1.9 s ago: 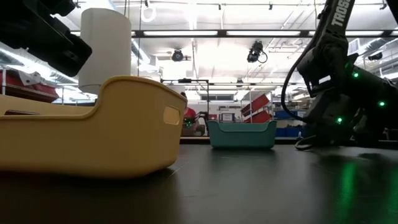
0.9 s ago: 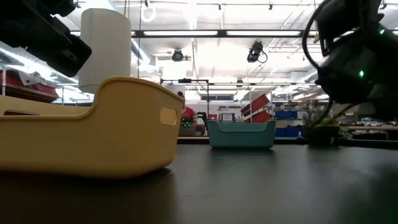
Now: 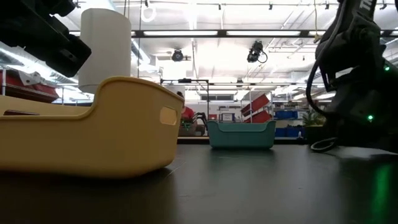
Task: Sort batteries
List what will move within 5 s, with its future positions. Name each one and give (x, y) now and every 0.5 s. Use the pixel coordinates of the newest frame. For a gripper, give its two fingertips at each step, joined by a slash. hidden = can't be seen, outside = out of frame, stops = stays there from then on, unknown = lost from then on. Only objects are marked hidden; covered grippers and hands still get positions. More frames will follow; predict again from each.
gray battery: hidden hidden hidden (376, 151) hidden (343, 151) (325, 149) (265, 107) (228, 106) hidden hidden
left gripper: (90, 51)/(85, 49) (90, 51)/(85, 49) (90, 51)/(85, 49) (92, 51)/(87, 48) (92, 51)/(87, 48) (90, 52)/(85, 49) (92, 51)/(87, 48) (101, 29)/(96, 27) (109, 33)/(104, 30) (67, 29)/(58, 30) (37, 14)/(29, 19)
right gripper: outside outside outside (383, 144)/(397, 147) (362, 152)/(380, 151) (335, 153)/(355, 152) (321, 147)/(334, 152) (265, 106)/(272, 112) (229, 108)/(238, 110) (215, 66)/(225, 69) (215, 40)/(224, 46)

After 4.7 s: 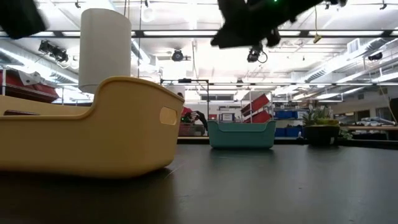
left gripper: (45, 26)/(34, 29) (32, 6)/(25, 12) outside outside outside (30, 41)/(17, 44) (85, 107)/(76, 108) (152, 35)/(144, 36) (202, 9)/(197, 10) (219, 25)/(216, 30) (207, 55)/(204, 58)
right gripper: (211, 43)/(221, 47) (218, 39)/(226, 45) (229, 16)/(235, 26) (231, 12)/(235, 25) (232, 8)/(235, 24) (232, 8)/(236, 19) (234, 7)/(237, 18) (242, 7)/(244, 20) (273, 9)/(277, 21) (286, 21)/(289, 28) (303, 66)/(306, 65)

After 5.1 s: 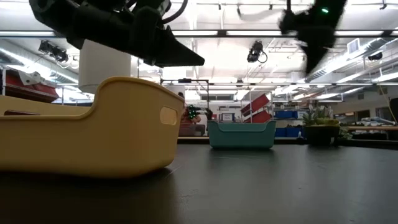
left gripper: (205, 60)/(202, 63) (199, 61)/(197, 65) (178, 57)/(175, 60) (176, 52)/(174, 55) (173, 57)/(172, 60) (173, 56)/(172, 59) (173, 55)/(171, 58) (173, 55)/(171, 58) (172, 57)/(171, 60) stops

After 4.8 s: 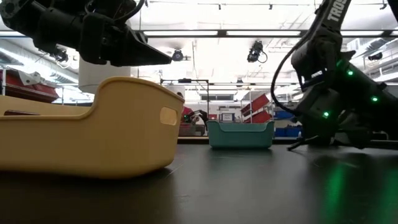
left gripper: (172, 59)/(170, 63) (170, 60)/(169, 63) (169, 58)/(167, 62) (166, 57)/(164, 61) (165, 60)/(164, 63) stops

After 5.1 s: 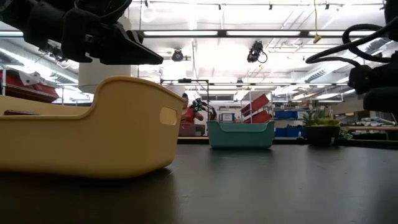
yellow plastic bin: (89, 128) (89, 128) (89, 128) (89, 128) (89, 128) (89, 128) (89, 128) (96, 128) stops
left gripper: (163, 58)/(161, 62) (165, 52)/(164, 56) (149, 78)/(145, 81) (93, 100)/(80, 102) (28, 121)/(3, 121) (31, 137)/(3, 137) (40, 144)/(9, 144) (40, 151)/(15, 151) (36, 154)/(20, 154) (34, 154)/(20, 154) (28, 89)/(16, 95)
right gripper: outside (272, 101)/(279, 103) (237, 98)/(246, 102) (224, 67)/(233, 73) (217, 29)/(226, 39) (227, 4)/(235, 20) (226, 8)/(234, 21) (223, 12)/(231, 23) stops

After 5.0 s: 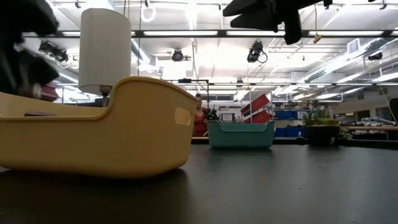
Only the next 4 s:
copper and black battery: (28, 91) (66, 43) hidden hidden hidden hidden hidden hidden hidden
left gripper: (28, 89)/(16, 95) (75, 41)/(65, 45) (108, 47)/(89, 29) (114, 2)/(104, 3) (124, 20)/(123, 24) (104, 30)/(103, 34) (98, 28)/(96, 32) (93, 29)/(91, 33) (97, 45)/(95, 49)
right gripper: (223, 14)/(231, 24) (215, 38)/(223, 47) (229, 21)/(235, 30) (292, 22)/(289, 27) (284, 23)/(284, 26) (300, 24)/(299, 27) (304, 27)/(303, 30) (306, 30)/(306, 33) (305, 30)/(304, 34)

